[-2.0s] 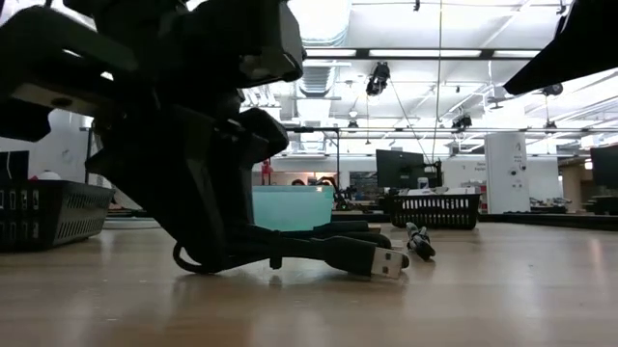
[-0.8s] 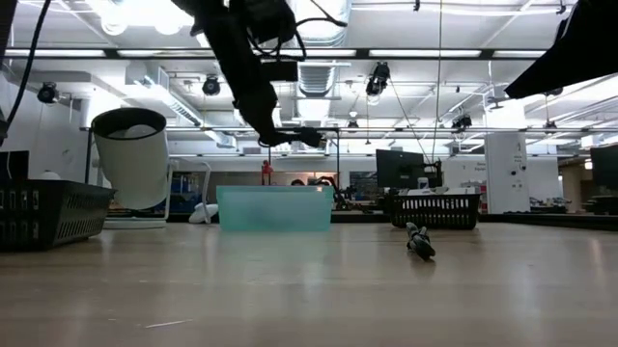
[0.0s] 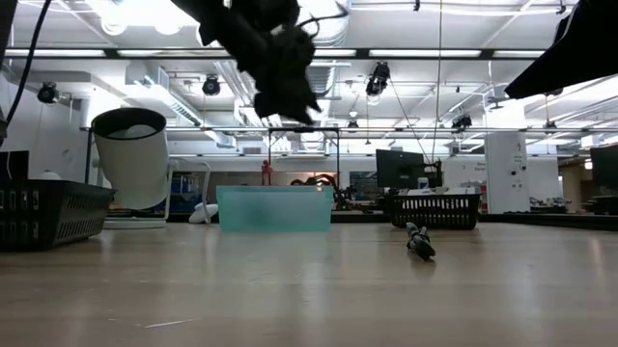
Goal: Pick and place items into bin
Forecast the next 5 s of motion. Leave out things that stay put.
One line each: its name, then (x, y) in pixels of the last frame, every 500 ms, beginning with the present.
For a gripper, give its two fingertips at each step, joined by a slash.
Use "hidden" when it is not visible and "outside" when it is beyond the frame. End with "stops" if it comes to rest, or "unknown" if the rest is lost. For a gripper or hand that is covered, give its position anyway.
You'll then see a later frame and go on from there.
small tied black cable: (420, 242) (420, 242) (420, 242) (420, 242) (397, 233) (369, 222) (325, 197) (311, 206) (296, 215) (287, 221) (287, 221)
robot's left gripper: (314, 121)/(319, 111) (362, 129)/(370, 110) (306, 120)/(313, 110) (272, 56)/(279, 46) (263, 70)/(268, 63) (264, 72)/(268, 66) (264, 73)/(268, 68) (264, 51)/(267, 44) (263, 49)/(266, 42) (243, 30)/(245, 25) (194, 12)/(194, 12)
robot's right gripper: (506, 98)/(506, 97) (501, 93)/(502, 91) (457, 132)/(443, 117) (469, 150)/(418, 145) (439, 234)/(395, 223) (420, 247)/(399, 242) (345, 206)/(342, 205) (288, 141)/(288, 141) (293, 124)/(296, 129) (309, 90)/(309, 94) (392, 100)/(391, 102)

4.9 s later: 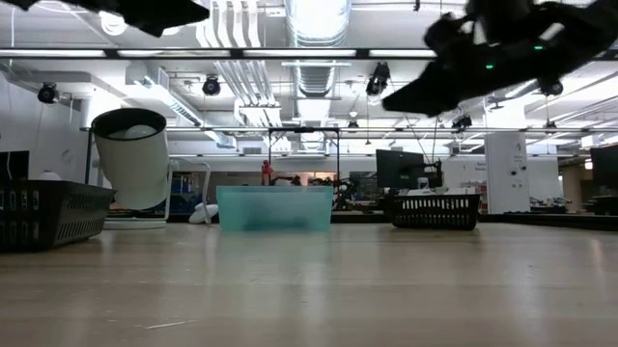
robot's left gripper: (207, 9)/(206, 8) (146, 4)/(146, 4) (137, 51)/(137, 51) (138, 59)/(138, 59) (132, 83)/(132, 83) stops
robot's right gripper: (378, 101)/(377, 104) (421, 98)/(421, 99) (433, 98)/(432, 99) (451, 89)/(450, 91) (479, 86)/(476, 88) (489, 78)/(486, 80) (488, 84)/(485, 86) stops

